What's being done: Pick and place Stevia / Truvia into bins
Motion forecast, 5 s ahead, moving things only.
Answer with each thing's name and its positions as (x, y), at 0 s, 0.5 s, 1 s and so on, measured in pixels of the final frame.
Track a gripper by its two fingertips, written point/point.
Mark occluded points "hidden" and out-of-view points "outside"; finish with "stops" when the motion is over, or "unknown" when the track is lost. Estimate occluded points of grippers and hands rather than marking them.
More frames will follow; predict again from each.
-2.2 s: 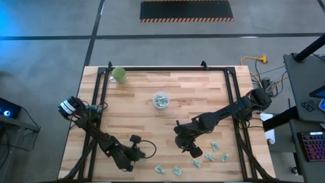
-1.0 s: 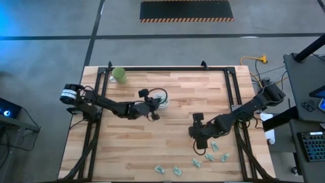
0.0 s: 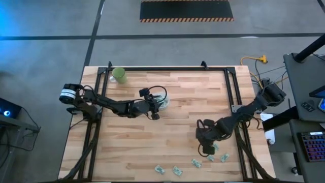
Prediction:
green sweetener packet: (215, 146) hidden hidden hidden hidden hidden (182, 123) (175, 111) (165, 98) (162, 96) (161, 98)
robot's left gripper: (160, 96)/(162, 101) (160, 96)/(162, 101) (160, 96)/(163, 101) (160, 96)/(163, 101) (160, 96)/(163, 101) (160, 95)/(163, 101) (156, 101)/(158, 107) (148, 124)/(149, 131) (151, 135)/(151, 141) stops
robot's right gripper: (203, 141)/(203, 139) (213, 148)/(213, 146) (215, 147)/(216, 143) (214, 148)/(216, 143) (214, 145)/(215, 143) (205, 145)/(205, 144) (187, 134)/(187, 133) (173, 114)/(173, 113) (167, 97)/(167, 96) (161, 96)/(161, 96) (161, 98)/(161, 98)

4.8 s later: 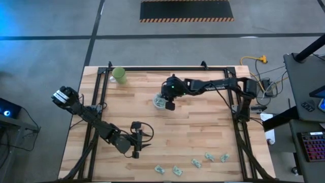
green sweetener packet: (160, 169) (160, 169) (160, 169) (160, 169) (160, 169) (160, 169) (160, 169) (160, 157) (161, 137) (161, 117) (163, 107)
robot's left gripper: (151, 137)/(151, 144) (151, 137)/(151, 144) (151, 137)/(151, 144) (152, 154)/(150, 160) (157, 163)/(154, 169) (161, 166)/(158, 172) (162, 167)/(158, 172) (160, 167)/(160, 169) (161, 152)/(161, 152) (161, 115)/(161, 115) (162, 99)/(162, 100)
robot's right gripper: (161, 97)/(161, 97) (163, 99)/(163, 98) (162, 98)/(162, 94) (173, 119)/(171, 114) (187, 142)/(183, 138) (193, 147)/(189, 143) (194, 147)/(191, 143) (195, 147)/(192, 143) (195, 145)/(193, 141) stops

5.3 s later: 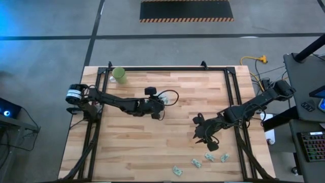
robot's left gripper: (161, 97)/(161, 99) (159, 95)/(160, 100) (160, 95)/(161, 100) (161, 99)/(162, 101) (160, 99)/(160, 101) (161, 97)/(162, 98) (161, 100)/(161, 101) (162, 100)/(162, 100) (161, 98)/(161, 101) (157, 104)/(157, 109) (156, 133)/(154, 140)
robot's right gripper: (196, 143)/(194, 139) (195, 142)/(194, 139) (194, 142)/(193, 140) (194, 142)/(193, 140) (194, 142)/(193, 140) (194, 142)/(193, 140) (194, 142)/(193, 140) (194, 142)/(193, 140) (194, 142)/(193, 140) (197, 143)/(196, 141) (205, 153)/(204, 151)

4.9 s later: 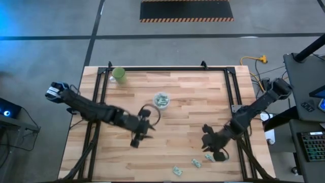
green sweetener packet: (224, 158) hidden hidden (224, 158) (224, 158) (224, 158) hidden hidden (193, 127) (180, 115) (166, 103)
robot's left gripper: (156, 129)/(154, 135) (156, 137)/(154, 143) (157, 135)/(155, 141) (158, 133)/(156, 139) (158, 133)/(156, 139) (158, 133)/(156, 139) (158, 133)/(156, 139) (156, 128)/(155, 134) (150, 119)/(150, 125) (145, 116)/(145, 121) (144, 115)/(145, 121)
robot's right gripper: (203, 151)/(202, 149) (209, 160)/(209, 158) (219, 161)/(219, 159) (225, 158)/(225, 156) (224, 160)/(224, 155) (223, 160)/(223, 155) (222, 157)/(222, 156) (207, 148)/(207, 148) (190, 121)/(190, 121) (170, 108)/(170, 108) (164, 99)/(164, 98)

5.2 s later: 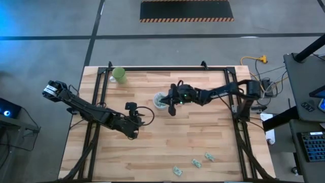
robot's left gripper: (145, 115)/(145, 121) (144, 115)/(145, 121) (144, 115)/(144, 121) (146, 116)/(147, 122) (151, 119)/(151, 125) (163, 136)/(161, 142) (175, 160)/(172, 165) (178, 167)/(174, 171) (177, 167)/(173, 171) (175, 167)/(175, 168) (175, 166)/(175, 166)
robot's right gripper: (160, 101)/(160, 101) (159, 100)/(159, 100) (158, 102)/(159, 98) (164, 111)/(163, 105) (184, 132)/(182, 128) (199, 147)/(198, 143) (203, 151)/(202, 148) stops

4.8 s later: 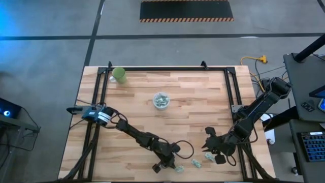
green sweetener packet: (179, 169) (178, 162) (178, 161) (178, 161) hidden hidden hidden (163, 100) stops
robot's left gripper: (175, 167)/(175, 167) (173, 158)/(173, 158) (175, 160)/(175, 161) (181, 160)/(177, 166) (178, 159)/(176, 163) (177, 158)/(177, 159) (169, 123)/(169, 123) (160, 97)/(160, 98) (159, 97)/(161, 103) (150, 120)/(151, 127) (149, 122)/(149, 129)
robot's right gripper: (203, 151)/(202, 149) (203, 151)/(203, 148) (203, 151)/(203, 149) (203, 150)/(203, 149) (203, 150)/(202, 148) (203, 150)/(202, 148) (203, 150)/(202, 148) (203, 149)/(202, 148) (200, 147)/(200, 146) (196, 163)/(196, 161) (196, 166)/(194, 162)

